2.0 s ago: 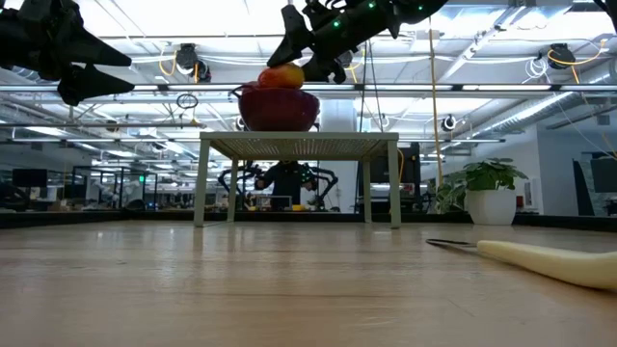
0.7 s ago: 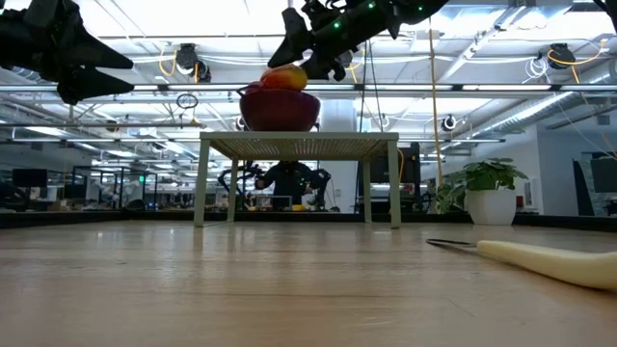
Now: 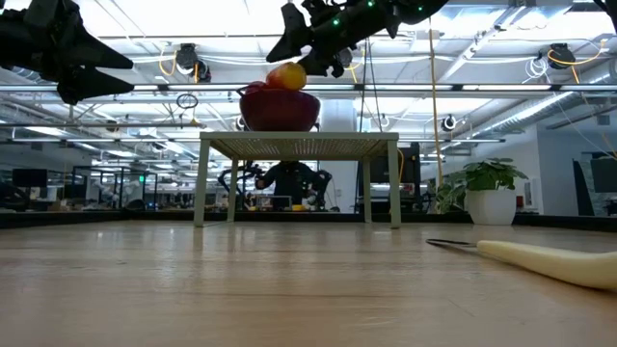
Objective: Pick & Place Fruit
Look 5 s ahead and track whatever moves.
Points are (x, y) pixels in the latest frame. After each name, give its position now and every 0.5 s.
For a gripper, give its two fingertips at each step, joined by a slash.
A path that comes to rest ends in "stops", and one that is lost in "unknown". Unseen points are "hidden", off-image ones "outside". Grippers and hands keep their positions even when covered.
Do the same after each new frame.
robot's right gripper: (268, 59)/(286, 72) (270, 62)/(288, 73) (271, 62)/(289, 72) (279, 44)/(298, 54) outside/(319, 8) outside (302, 31)/(312, 38) (297, 71)/(304, 72) (297, 75)/(299, 76) (297, 80)/(297, 80) (293, 77)/(293, 77)

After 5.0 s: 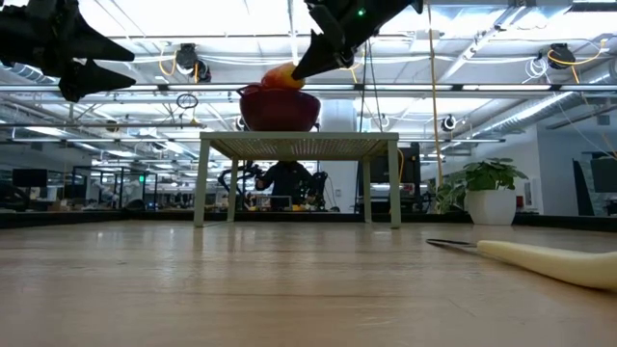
robot's left gripper: (137, 81)/(135, 56) (137, 81)/(135, 56) (137, 81)/(135, 56) (137, 81)/(135, 56) (137, 80)/(135, 56) (138, 80)/(135, 56) (138, 78)/(134, 56) (126, 39)/(88, 6) (123, 44)/(80, 13) (121, 53)/(79, 23) (118, 51)/(73, 19)
robot's right gripper: (293, 77)/(293, 77) (293, 77)/(293, 77) (291, 73)/(291, 73) (298, 71)/(298, 71) (345, 44)/(345, 44) (392, 27)/(392, 27) (430, 10)/(430, 10) (470, 14)/(470, 14) (496, 65)/(496, 65) (510, 127)/(510, 127) (558, 123)/(558, 123)

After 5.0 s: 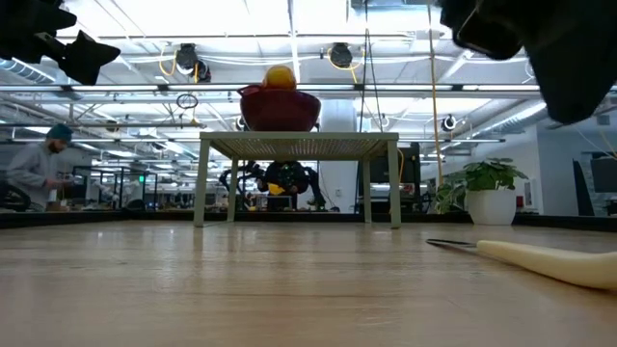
knife with cream handle: (542, 261) (542, 261) (542, 261) (542, 261) (542, 261) (542, 261) (539, 261) (501, 215) (414, 101) (345, 52) (281, 20)
robot's right gripper: (558, 123)/(558, 123) (588, 136)/(588, 136) (543, 129)/(610, 143) (469, 144)/(542, 161) (481, 189)/(555, 202) (495, 256)/(576, 260) (539, 289)/(596, 289) (556, 283)/(578, 284) (416, 126)/(432, 134) (303, 18)/(313, 30) (275, 17)/(284, 27)

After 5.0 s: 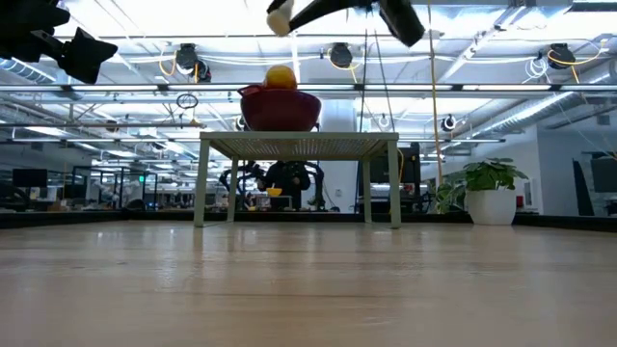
knife with cream handle: (281, 20) (359, 19) (396, 40) (389, 59) (376, 77) (363, 94) (349, 116) (350, 125) (353, 127) (356, 128) (358, 129)
robot's left gripper: (115, 48)/(66, 16) (119, 50)/(73, 20) (126, 56)/(89, 29) (128, 60)/(95, 34) (128, 61)/(95, 36) (128, 62)/(96, 37) (130, 64)/(101, 40) stops
robot's right gripper: (275, 17)/(284, 27) (347, 20)/(354, 26) (386, 43)/(392, 48) (380, 62)/(386, 66) (360, 87)/(365, 91) (359, 97)/(364, 100) (346, 118)/(352, 122) (346, 126)/(351, 129) (348, 129)/(353, 132) stops

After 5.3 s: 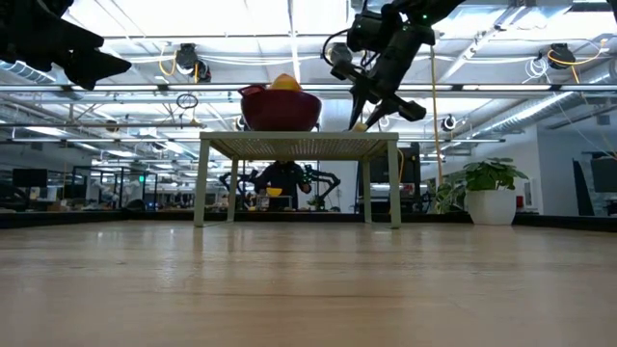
robot's right gripper: (350, 131)/(357, 135) (352, 132)/(359, 136) (351, 132)/(359, 136) (351, 132)/(359, 136) (349, 130)/(356, 135) (345, 128)/(359, 137) (348, 129)/(357, 134) (354, 132)/(354, 132) (354, 132)/(354, 132) (350, 130)/(350, 130) (369, 115)/(369, 115)

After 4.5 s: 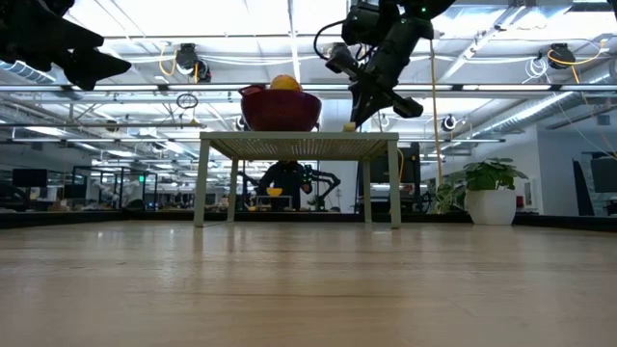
knife with cream handle: (349, 128) (349, 128) (349, 128) (329, 128) (324, 128) stops
robot's left gripper: (131, 65)/(102, 40) (131, 65)/(102, 40) (131, 65)/(102, 40) (131, 65)/(102, 40) (131, 65)/(102, 40) (132, 60)/(104, 33) (134, 55)/(107, 27) (132, 51)/(102, 22) stops
robot's right gripper: (350, 130)/(350, 130) (369, 115)/(369, 115) (364, 117)/(364, 117) (354, 126)/(354, 126) (333, 111)/(333, 111) (323, 101)/(323, 101) (325, 99)/(325, 99) (301, 97)/(301, 97) (293, 101)/(293, 101) (296, 102)/(296, 102) (304, 108)/(304, 108)

